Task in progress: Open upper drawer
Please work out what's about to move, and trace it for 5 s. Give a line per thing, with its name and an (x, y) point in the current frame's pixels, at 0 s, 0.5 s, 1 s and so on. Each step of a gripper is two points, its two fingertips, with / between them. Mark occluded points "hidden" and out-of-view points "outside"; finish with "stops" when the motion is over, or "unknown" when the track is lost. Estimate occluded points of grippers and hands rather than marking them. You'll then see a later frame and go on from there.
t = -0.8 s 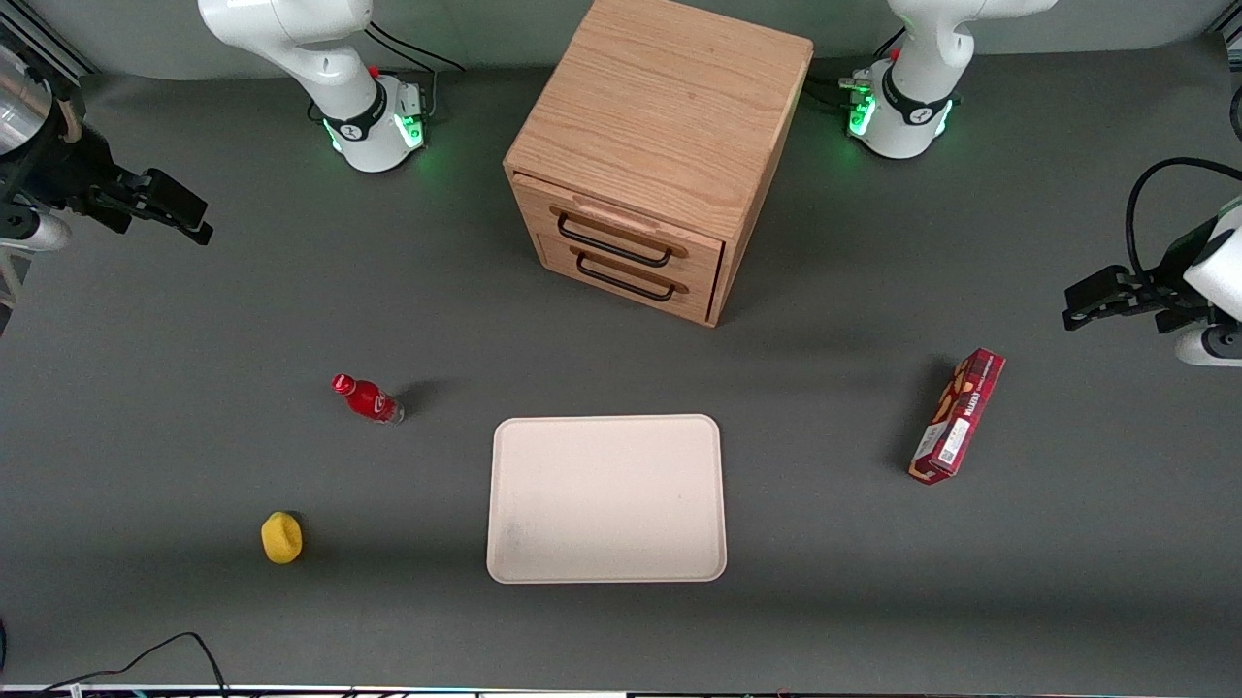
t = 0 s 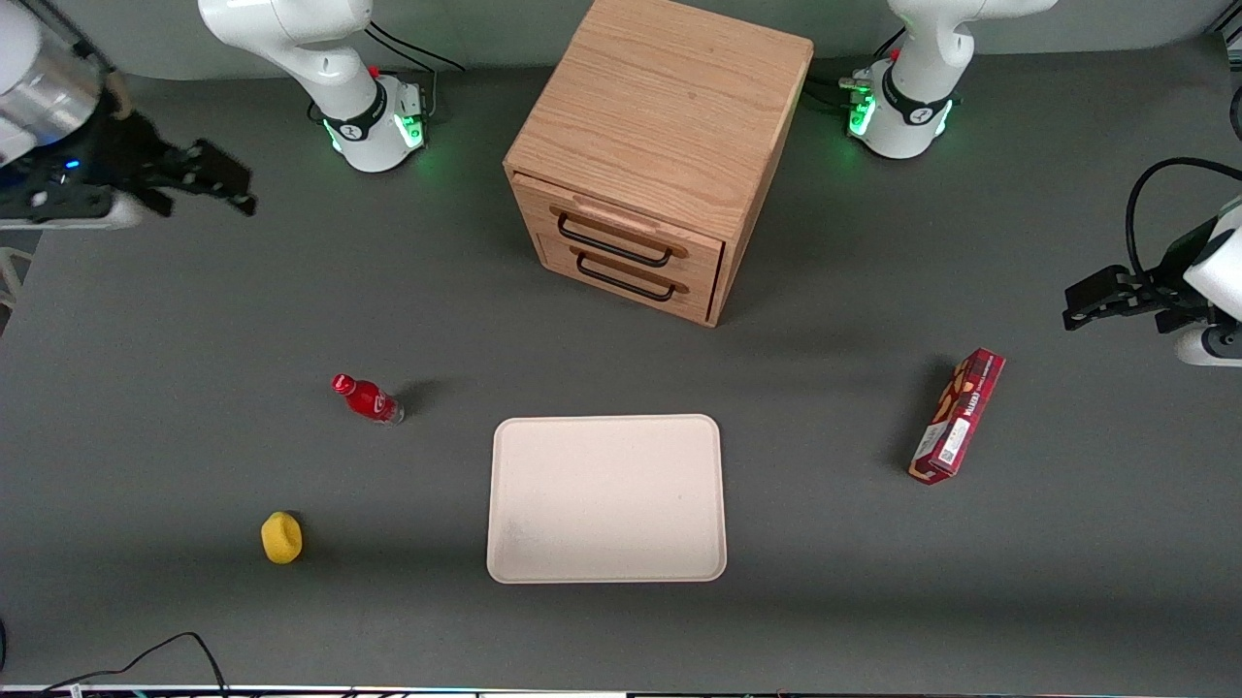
wooden upper drawer with black handle: (646, 163) (646, 163) (646, 163) (646, 163) (645, 166) (643, 169) (637, 184) (623, 217) (609, 250) (598, 276) (590, 297)
gripper: (173, 211)/(249, 210) (337, 189)/(396, 140) (493, 243)/(525, 181) (552, 282)/(581, 226) (582, 292)/(611, 240) (588, 290)/(617, 239) (587, 317)/(617, 267) (565, 358)/(597, 309) (551, 387)/(584, 339) (533, 413)/(568, 367) (503, 440)/(538, 392)

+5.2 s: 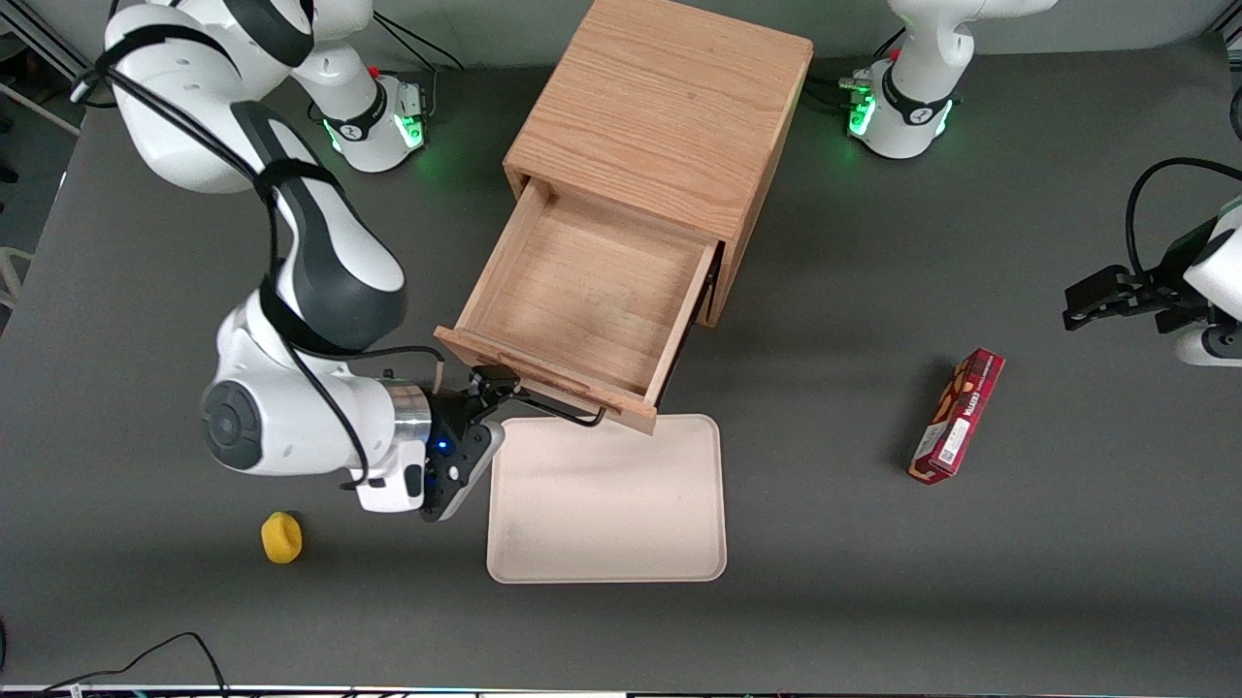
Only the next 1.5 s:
gripper: (490, 447)/(526, 395) (378, 368)/(438, 319) (191, 236)/(274, 225) (162, 232)/(232, 238)

